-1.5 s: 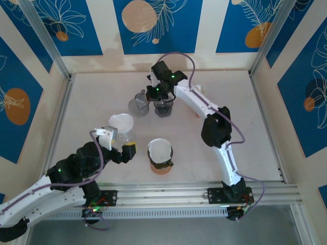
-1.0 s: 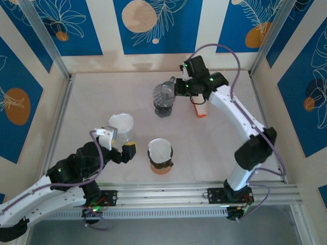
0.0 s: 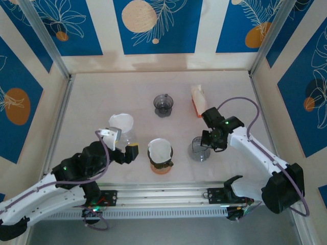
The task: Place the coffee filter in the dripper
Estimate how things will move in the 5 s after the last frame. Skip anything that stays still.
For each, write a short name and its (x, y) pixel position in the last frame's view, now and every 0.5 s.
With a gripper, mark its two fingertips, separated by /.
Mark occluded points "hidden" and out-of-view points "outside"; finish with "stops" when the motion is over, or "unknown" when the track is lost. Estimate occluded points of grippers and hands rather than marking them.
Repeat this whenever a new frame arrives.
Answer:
green dripper with filter on orange cup: (160, 156) (160, 156) (160, 156) (160, 156) (160, 156) (160, 156) (160, 155) (160, 154) (162, 149) (163, 144) (164, 142)
robot's left gripper: (120, 138)/(137, 144) (121, 139)/(138, 145) (121, 139)/(139, 146) (129, 148)/(141, 154) (135, 168)/(143, 171) (142, 170)/(148, 172) (145, 167)/(150, 168) (147, 164)/(152, 165) (149, 159)/(154, 160) (153, 154)/(157, 155) (151, 152)/(156, 153)
robot's right gripper: (208, 145)/(209, 145) (205, 146)/(208, 147) (203, 139)/(213, 142) (192, 160)/(199, 160) (180, 174)/(184, 174) (174, 172)/(177, 172) (171, 169)/(174, 169) (171, 167)/(174, 168) (172, 163)/(175, 163) (173, 156)/(176, 157) (173, 155)/(177, 155)

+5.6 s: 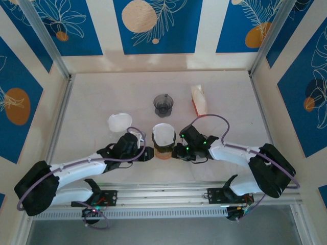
grey glass carafe: (200, 148) (200, 148) (200, 148) (200, 148) (200, 148) (200, 148) (199, 148) (196, 149) (193, 149) (189, 150) (179, 155)
green dripper with filter on orange cup: (164, 141) (164, 141) (160, 137) (153, 129) (146, 122) stops
robot's left gripper: (149, 152)/(154, 152) (145, 149)/(151, 149) (133, 138)/(141, 139) (117, 132)/(132, 135) (116, 133)/(131, 137) (116, 135)/(132, 138) (116, 137)/(132, 140) (115, 138)/(130, 140) stops
robot's right gripper: (173, 155)/(176, 156) (172, 158)/(176, 159) (167, 155)/(171, 156) (161, 145)/(164, 147) (155, 139)/(158, 141) (159, 141)/(162, 143) (169, 138)/(176, 140) (205, 139)/(214, 143) (204, 146)/(210, 148) (197, 149)/(198, 149) (181, 150)/(182, 150)

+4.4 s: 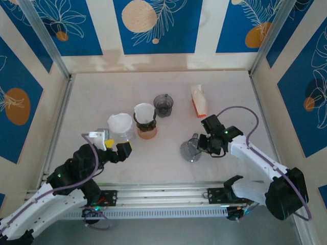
grey glass carafe: (191, 150) (181, 154) (172, 158) stops
grey glass dripper: (163, 105) (163, 105) (163, 105) (163, 105) (163, 105) (163, 105) (165, 108) (176, 112) (181, 123) (177, 138) (174, 147)
robot's right gripper: (201, 148)/(202, 148) (183, 149)/(184, 149) (177, 153)/(182, 152) (178, 137)/(188, 137) (170, 111)/(179, 114) (169, 106)/(175, 109) (172, 108)/(173, 109) (184, 112)/(185, 112) (194, 122)/(195, 122) (185, 142)/(185, 142) (184, 146)/(185, 147)

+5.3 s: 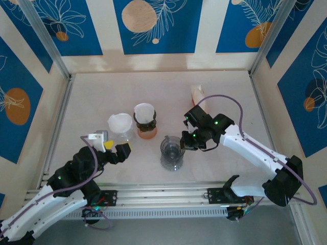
white paper coffee filter: (199, 100) (199, 100) (199, 100) (199, 100) (199, 100) (199, 100) (199, 100) (199, 100) (200, 101) (201, 103) (202, 108)
robot's right gripper: (182, 148)/(183, 148) (179, 146)/(188, 147) (185, 134)/(195, 136) (190, 107)/(200, 110) (194, 99)/(202, 102) (195, 94)/(200, 95) (195, 95)/(200, 96) (197, 96)/(199, 96) (198, 97)/(198, 97) (200, 97)/(201, 97) (204, 104)/(204, 104)

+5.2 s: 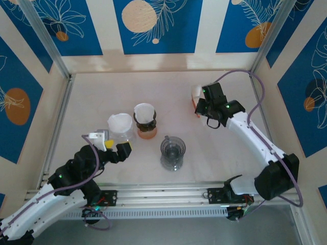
white paper coffee filter: (202, 111) (198, 121) (191, 133) (184, 143) (180, 146) (177, 145) (175, 145) stops
robot's left gripper: (114, 141)/(130, 142) (114, 141)/(130, 142) (114, 140)/(130, 142) (114, 139)/(130, 140) (115, 139)/(130, 140) (115, 139)/(130, 140) (115, 139)/(130, 141) (115, 139)/(130, 141) (116, 136)/(132, 138) (144, 133)/(156, 138) (157, 144)/(169, 152)
robot's right gripper: (202, 107)/(203, 107) (199, 117)/(200, 117) (192, 129)/(193, 129) (183, 137)/(184, 137) (176, 138)/(176, 138) (169, 140)/(169, 139) (166, 141)/(167, 141) (164, 143)/(167, 142) (165, 141)/(172, 139) (178, 138)/(186, 136) (185, 141)/(195, 140)

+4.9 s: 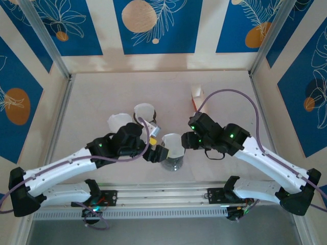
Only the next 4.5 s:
robot's left gripper: (157, 142)/(168, 151) (157, 144)/(169, 152) (155, 140)/(168, 146) (154, 143)/(166, 148) (154, 143)/(166, 148) (154, 142)/(166, 146) (153, 142)/(163, 146) stops
robot's right gripper: (185, 140)/(195, 139) (183, 144)/(193, 143) (182, 144)/(192, 143) (180, 145)/(191, 144) (180, 149)/(191, 147) (181, 149)/(192, 148) (182, 149)/(192, 149) (181, 149)/(193, 148) (172, 146)/(185, 144) (174, 148)/(187, 145)

